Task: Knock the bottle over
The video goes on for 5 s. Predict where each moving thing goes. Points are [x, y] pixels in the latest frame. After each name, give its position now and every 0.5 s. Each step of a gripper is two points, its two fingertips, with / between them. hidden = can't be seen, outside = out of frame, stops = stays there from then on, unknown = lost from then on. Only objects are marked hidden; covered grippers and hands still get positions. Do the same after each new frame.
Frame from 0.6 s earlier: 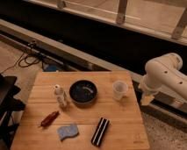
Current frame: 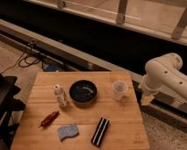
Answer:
robot's right gripper: [143, 105]/[139, 88] [143, 105]/[139, 88] [143, 105]/[139, 88] [140, 101]/[137, 89] [134, 93]/[133, 90] [128, 89]/[128, 86] [124, 85]/[123, 82] [121, 85]/[120, 80] [112, 78]/[111, 77] [92, 83]/[92, 82] [87, 82]/[87, 81]

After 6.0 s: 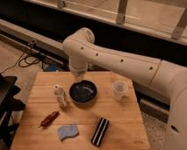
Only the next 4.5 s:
small bottle with white cap: [61, 97] [61, 97] [61, 97] [61, 97] [61, 97] [60, 97] [59, 98] [61, 102] [68, 108] [74, 112]
robot's right gripper: [77, 83]/[76, 82] [70, 83]/[70, 82] [65, 85]/[64, 84] [64, 81]/[64, 80] [63, 82]/[63, 81] [60, 87]/[59, 86] [58, 89]/[57, 88] [58, 93]/[58, 92] [60, 96]/[59, 95] [63, 93]/[62, 93]

